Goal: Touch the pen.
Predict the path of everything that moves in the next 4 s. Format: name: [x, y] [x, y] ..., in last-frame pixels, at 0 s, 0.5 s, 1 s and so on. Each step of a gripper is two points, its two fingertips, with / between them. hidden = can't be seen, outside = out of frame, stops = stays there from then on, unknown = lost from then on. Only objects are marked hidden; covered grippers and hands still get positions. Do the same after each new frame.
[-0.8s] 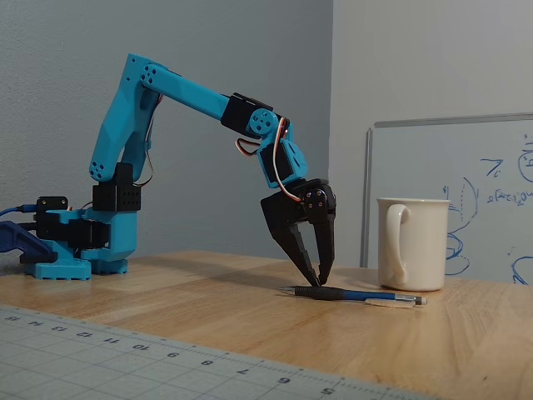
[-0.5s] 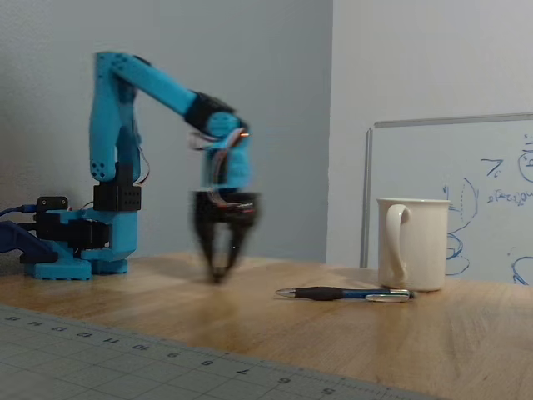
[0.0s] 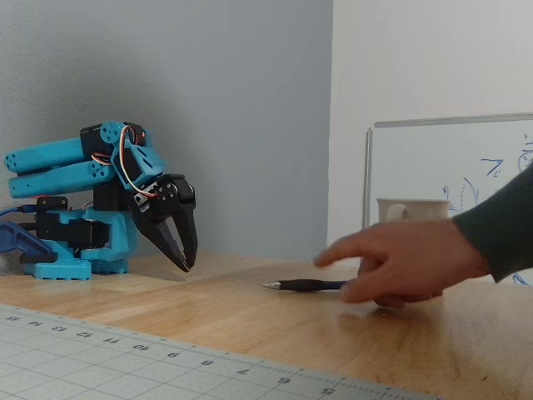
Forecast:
gripper: [190, 270]/[190, 270] [191, 269]/[191, 269] [191, 269]/[191, 269] [191, 269]/[191, 269] [226, 242]/[226, 242] [270, 216]/[270, 216] [304, 269]/[304, 269] [303, 274]/[303, 274] [303, 274]/[303, 274]

